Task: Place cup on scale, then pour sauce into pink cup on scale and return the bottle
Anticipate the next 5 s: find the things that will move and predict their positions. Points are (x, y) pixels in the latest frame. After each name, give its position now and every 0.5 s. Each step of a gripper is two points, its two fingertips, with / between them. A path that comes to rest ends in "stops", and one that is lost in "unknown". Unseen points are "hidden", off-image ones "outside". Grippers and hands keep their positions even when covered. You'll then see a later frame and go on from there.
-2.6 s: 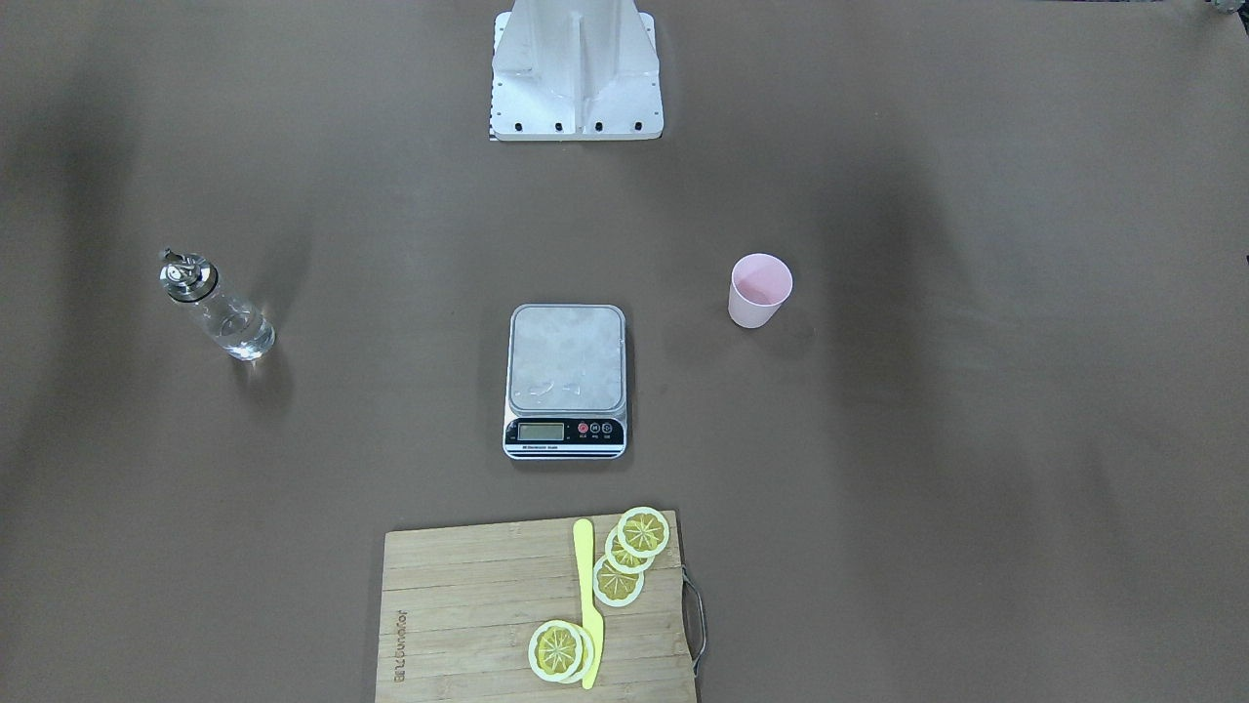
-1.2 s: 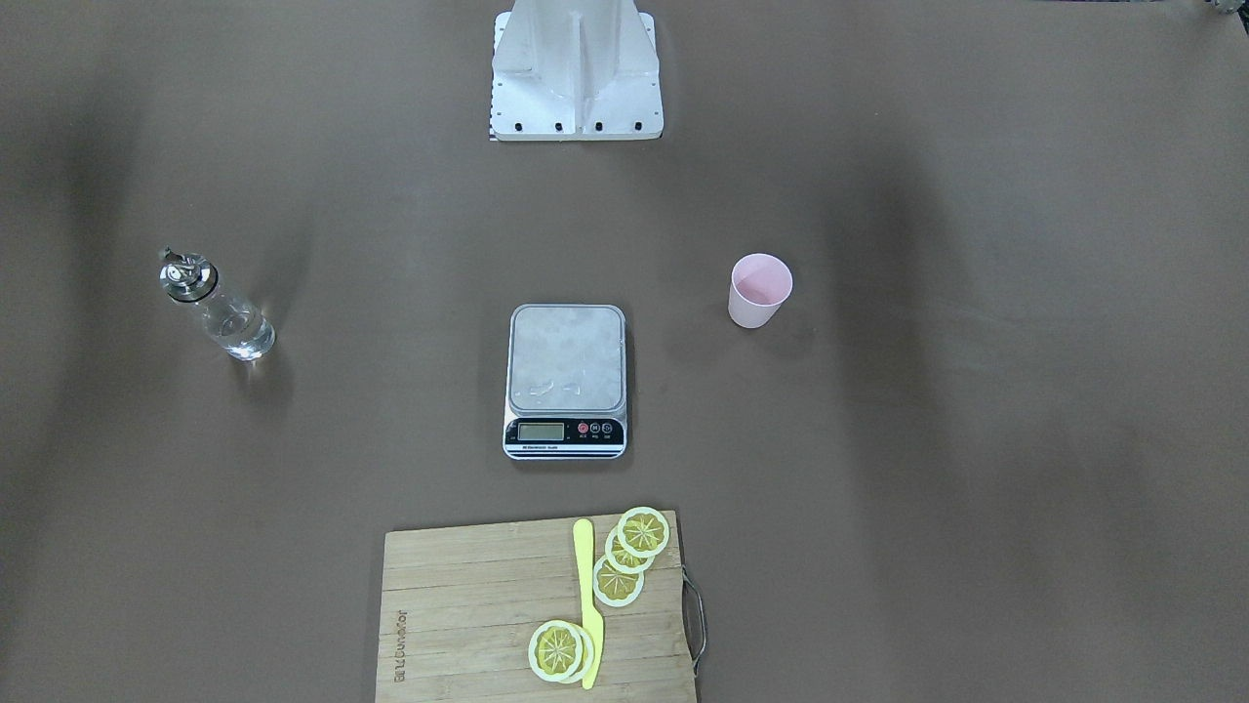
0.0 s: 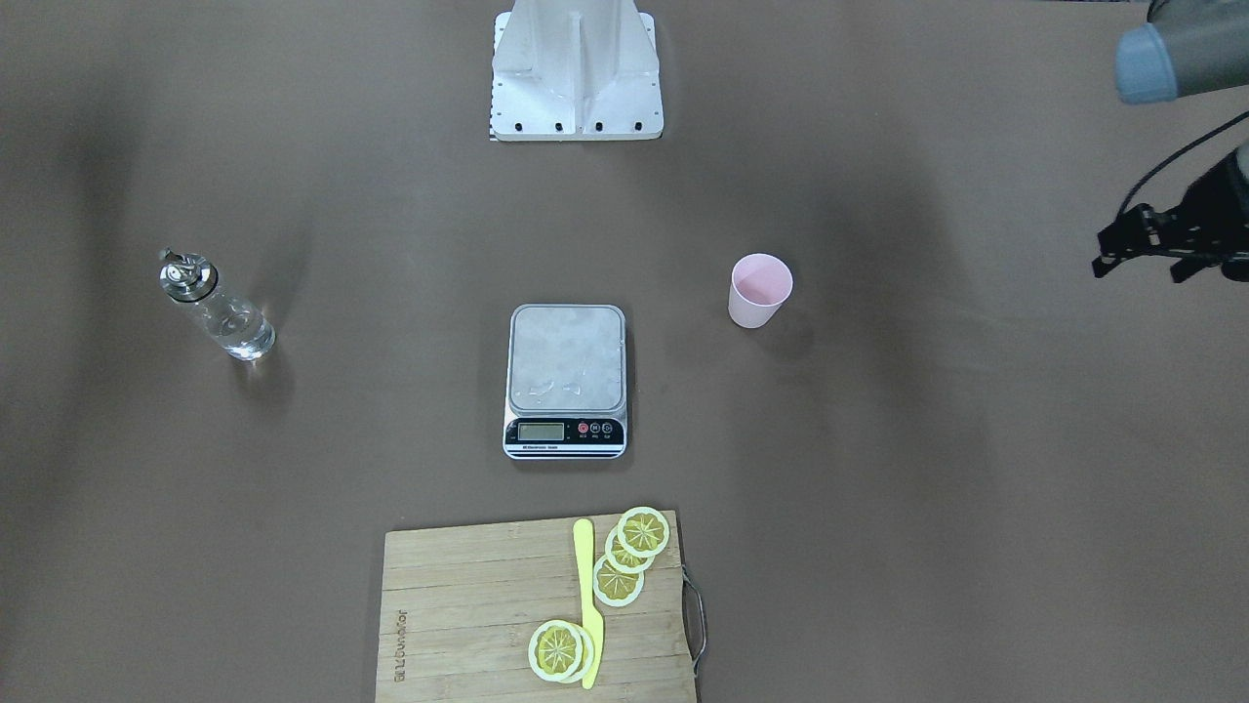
pink plastic cup: (759, 289) (759, 289) (759, 289) (757, 289) (750, 288) (743, 287) (711, 294) (625, 315) (570, 333) stops
robot's left gripper: (1168, 273)/(1096, 268) (930, 249)/(866, 245) (837, 243)/(777, 238) (821, 259)/(764, 255) (816, 274)/(766, 272) (790, 280)/(783, 280) (745, 278)/(744, 278) (637, 301)/(636, 301) (602, 322)/(600, 322) (597, 326)/(591, 326) (678, 292)/(612, 297)

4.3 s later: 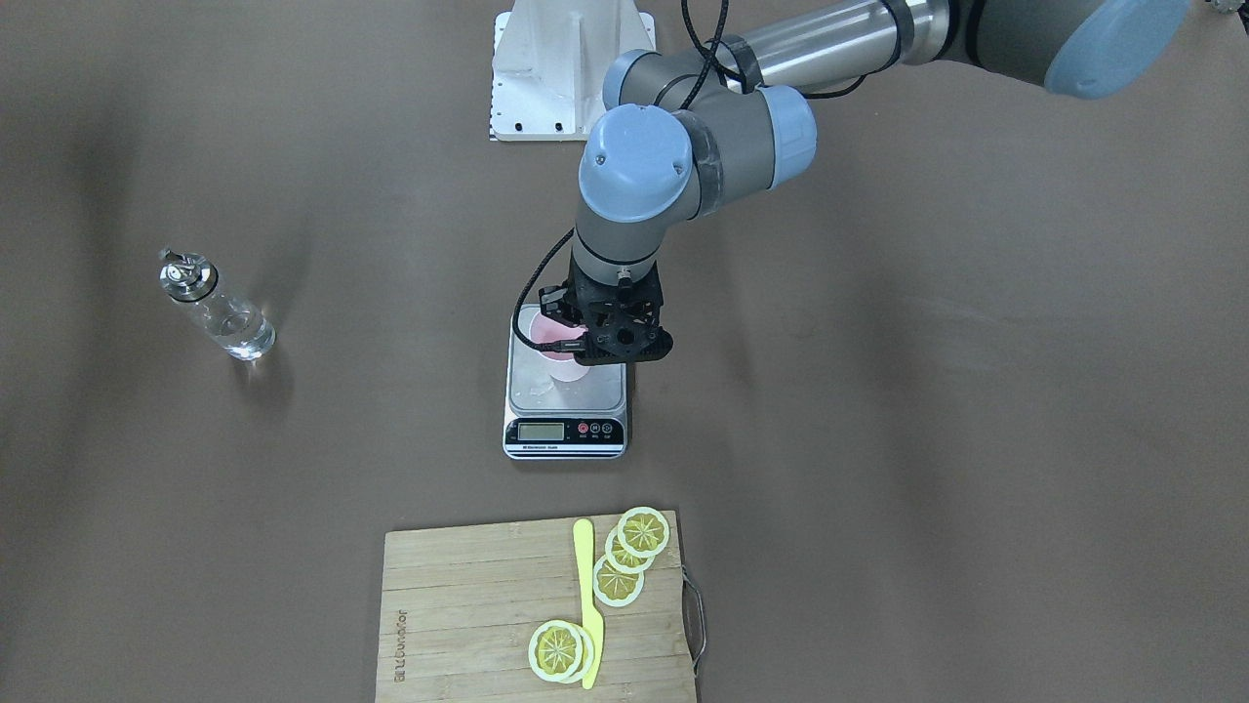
robot's left gripper: (597, 326)/(593, 327) (633, 314)/(590, 317) (762, 269)/(687, 276) (870, 270)/(786, 277) (973, 290)/(885, 295) (1003, 295)/(914, 301) (1014, 298)/(924, 304) stops
robot's right gripper: outside outside (29, 155)/outside (94, 158)/(28, 213) (101, 196)/(43, 251) (129, 233)/(77, 285) (168, 244)/(118, 296) (200, 275)/(154, 323) (222, 284)/(176, 332) (235, 285)/(191, 332) (251, 293)/(207, 340)

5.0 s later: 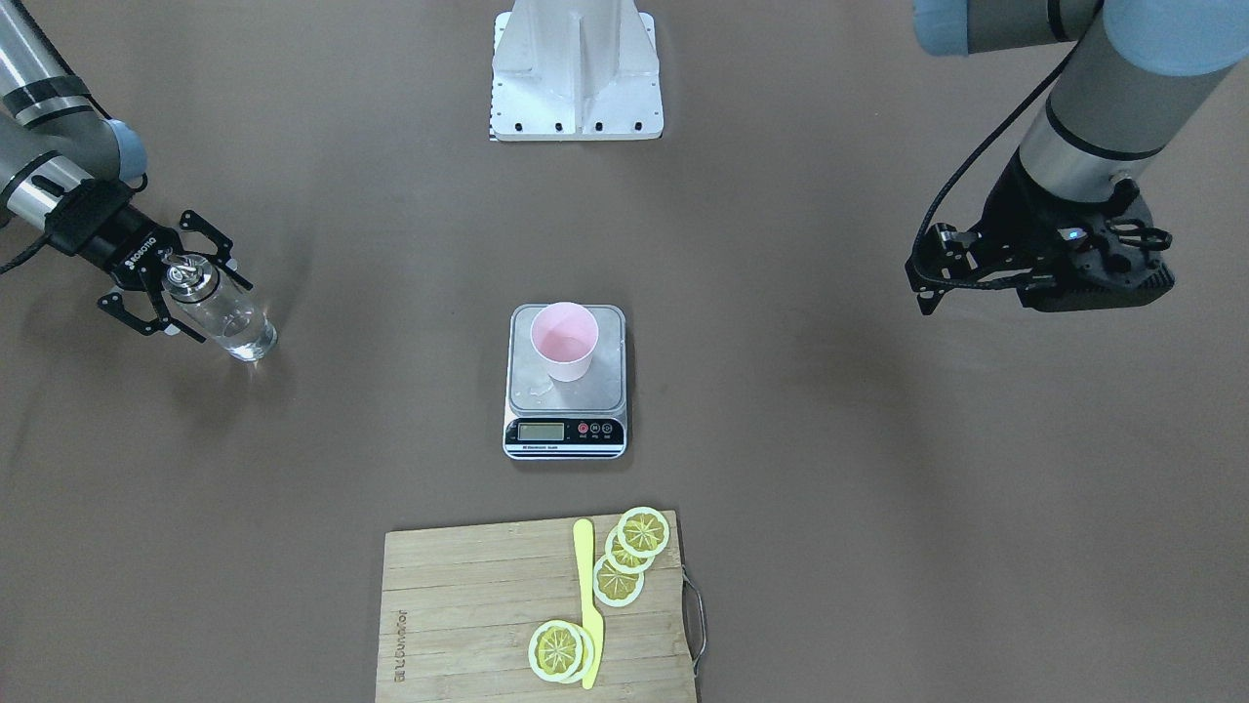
clear glass bottle with metal spout: (221, 309) (232, 318) (244, 328) (296, 313) (356, 293) (416, 273) (438, 279) (443, 291) (446, 305) (441, 309) (435, 312)
robot's left gripper: (1014, 296)/(924, 302) (1014, 296)/(923, 303) (1031, 299)/(939, 302) (1120, 310)/(1023, 307) (1211, 329)/(1108, 321) outside/(1177, 333) outside/(1210, 333) stops
robot's right gripper: (251, 293)/(207, 340) (256, 298)/(219, 340) (269, 314)/(231, 353) (345, 328)/(305, 366) (433, 295)/(391, 325) (450, 271)/(412, 297) (455, 274)/(420, 299) (473, 305)/(440, 329) (464, 307)/(436, 332) (449, 312)/(423, 338) (447, 316)/(424, 343)

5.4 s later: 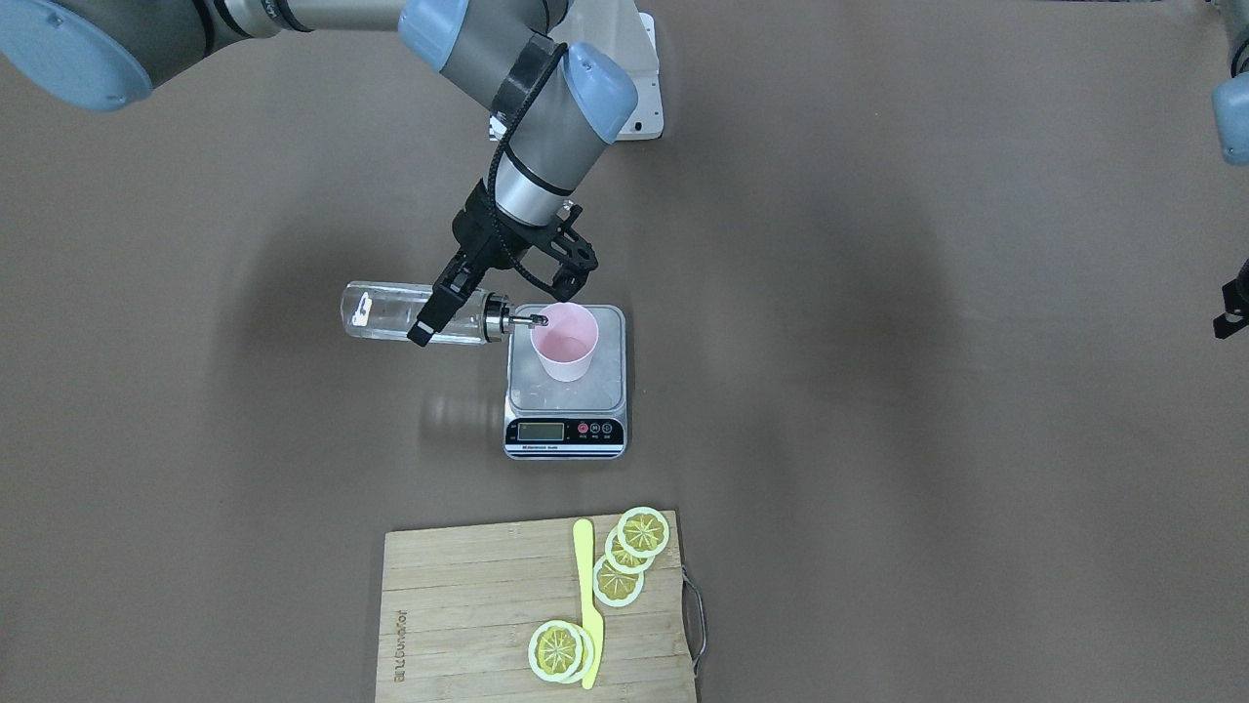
clear glass bottle with metal spout: (429, 314) (426, 316) (422, 317) (417, 317) (410, 312) (388, 311) (341, 317) (294, 322) (248, 326) (202, 329) (155, 332)
robot's right gripper: (435, 314)/(416, 342) (425, 314)/(410, 344) (421, 314)/(411, 346) (415, 315)/(407, 348) (404, 313)/(398, 346) (401, 303)/(386, 332) (402, 308)/(370, 333) (330, 321)/(280, 350) (252, 321)/(195, 354) (202, 317)/(148, 355) (195, 328)/(146, 368)

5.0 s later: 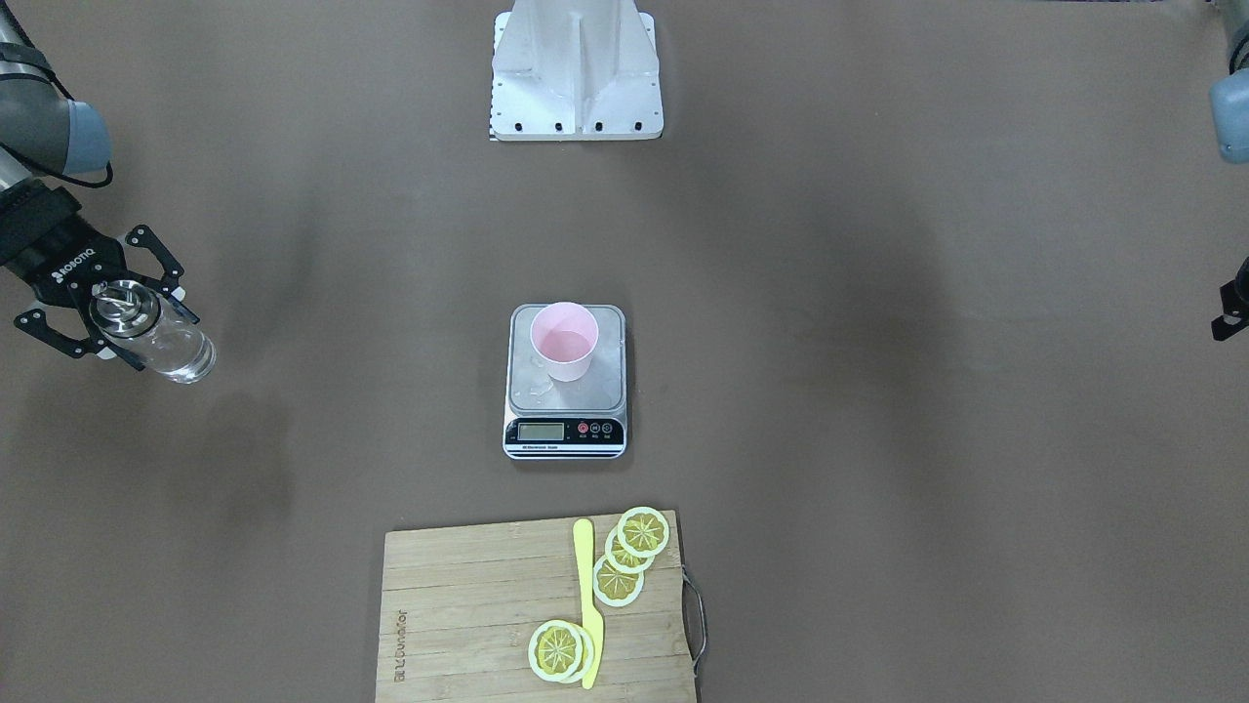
clear glass bottle with metal spout: (154, 332) (146, 342) (138, 353) stops
robot's right gripper: (195, 327)/(146, 368) (192, 324)/(143, 366) (178, 345)/(132, 387) (168, 352)/(123, 392) (167, 348)/(114, 396) (151, 324)/(88, 379) (54, 298)/outside outside outside outside outside

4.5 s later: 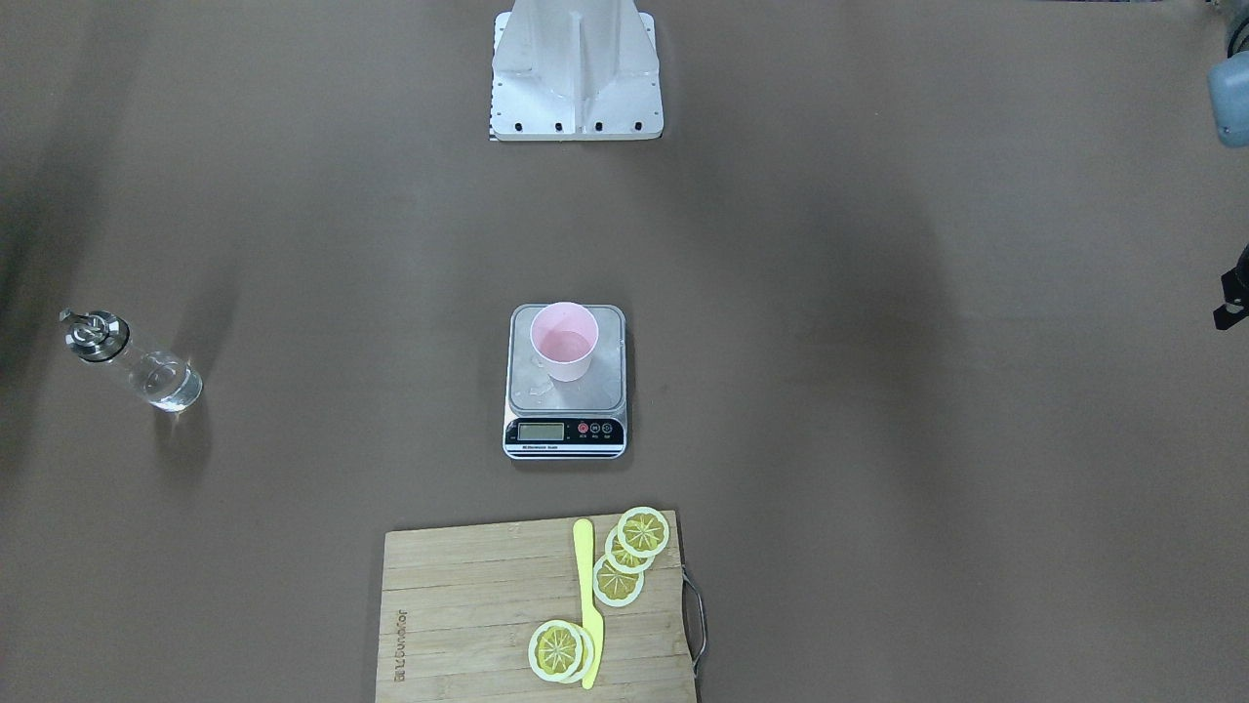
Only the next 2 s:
robot's left gripper: outside/(1214, 318) outside/(1217, 320) outside outside outside

